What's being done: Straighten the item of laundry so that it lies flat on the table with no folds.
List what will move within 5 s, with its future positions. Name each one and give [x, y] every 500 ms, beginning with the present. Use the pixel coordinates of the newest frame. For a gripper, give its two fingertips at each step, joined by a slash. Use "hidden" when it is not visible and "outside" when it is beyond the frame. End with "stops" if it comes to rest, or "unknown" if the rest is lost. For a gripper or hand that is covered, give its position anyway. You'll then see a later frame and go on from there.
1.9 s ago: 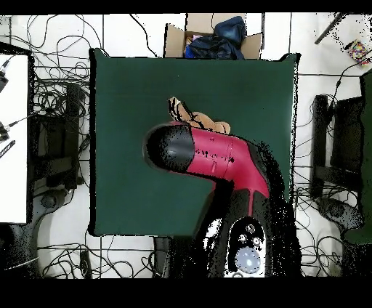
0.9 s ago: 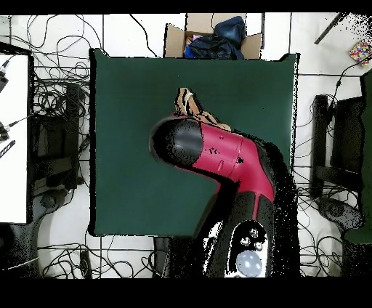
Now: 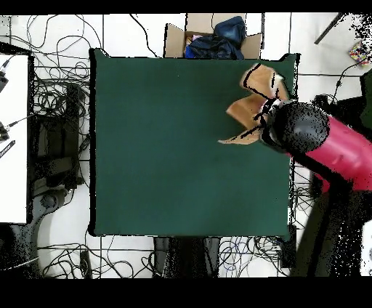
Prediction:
tan towel: [262, 112] [295, 113] [284, 111] [260, 116] [252, 128] [239, 139] [214, 147] [190, 151] [175, 153] [170, 155] [170, 155]
gripper: [286, 111]/[286, 111] [317, 113]/[317, 113] [298, 105]/[298, 105] [255, 113]/[255, 113] [231, 143]/[231, 143] [211, 159]/[211, 159] [182, 163]/[182, 163] [156, 162]/[156, 162] [131, 165]/[135, 166] [118, 173]/[129, 175] [143, 163]/[154, 166]

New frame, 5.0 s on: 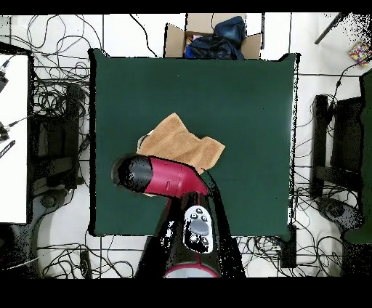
tan towel: [170, 155] [170, 155] [170, 155] [170, 155] [170, 155] [170, 155] [172, 155] [176, 152] [194, 143] [210, 137] [211, 137]
gripper: [143, 163]/[154, 166] [174, 154]/[184, 159] [207, 149]/[216, 155] [227, 152]/[235, 158] [214, 148]/[222, 154] [198, 144]/[207, 150] [198, 153]/[206, 158] [203, 150]/[211, 155] [226, 136]/[235, 141] [243, 138]/[252, 144] [248, 149]/[256, 156]

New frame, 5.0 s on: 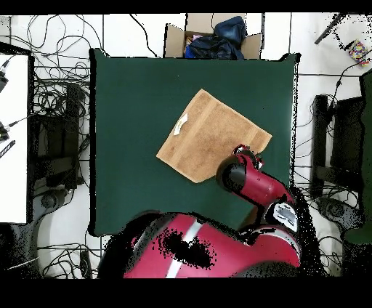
tan towel: [211, 137] [211, 137] [211, 137] [211, 137] [211, 137] [211, 137] [211, 139] [213, 147] [216, 160] [216, 156] [216, 153]
gripper: [248, 149]/[256, 156] [240, 137]/[248, 144] [231, 115]/[240, 122] [225, 122]/[233, 128] [221, 132]/[229, 137] [221, 132]/[229, 137] [221, 134]/[229, 139] [225, 148]/[233, 154] [228, 164]/[236, 169] [228, 161]/[237, 165] [228, 144]/[238, 147]

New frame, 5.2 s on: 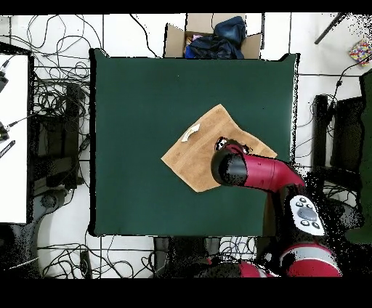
tan towel: [216, 152] [216, 152] [216, 152] [216, 151] [218, 150] [219, 150] [217, 148] [209, 144] [200, 142] [198, 143] [191, 146]
gripper: [227, 139]/[237, 143] [229, 124]/[239, 128] [225, 113]/[235, 116] [217, 116]/[226, 119] [223, 116]/[223, 116] [223, 115]/[223, 115] [222, 114]/[222, 114] [203, 105]/[203, 105] [185, 105]/[185, 105] [181, 106]/[181, 106] [167, 114]/[167, 114]

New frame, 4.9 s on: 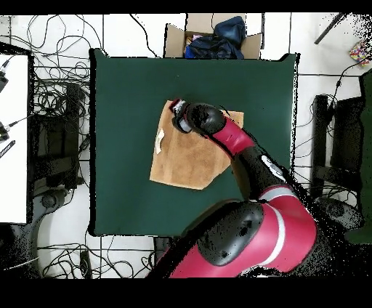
tan towel: [194, 145] [177, 151] [172, 152] [162, 149] [146, 144] [142, 145] stops
gripper: [170, 112]/[170, 112] [140, 133]/[140, 133] [137, 133]/[137, 133] [124, 130]/[124, 130] [110, 125]/[110, 125] [101, 120]/[109, 128] [138, 108]/[146, 116] [179, 91]/[187, 99] [188, 91]/[196, 98] [176, 96]/[184, 104] [175, 104]/[183, 112]

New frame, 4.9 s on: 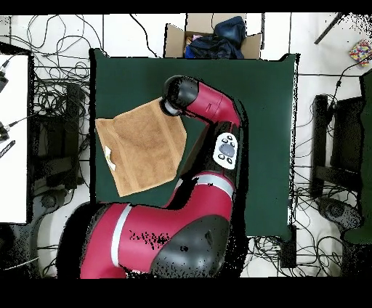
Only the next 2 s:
gripper: [176, 101]/[183, 108] [167, 118]/[175, 125] [166, 130]/[175, 138] [175, 142]/[183, 150] [169, 159]/[176, 166]

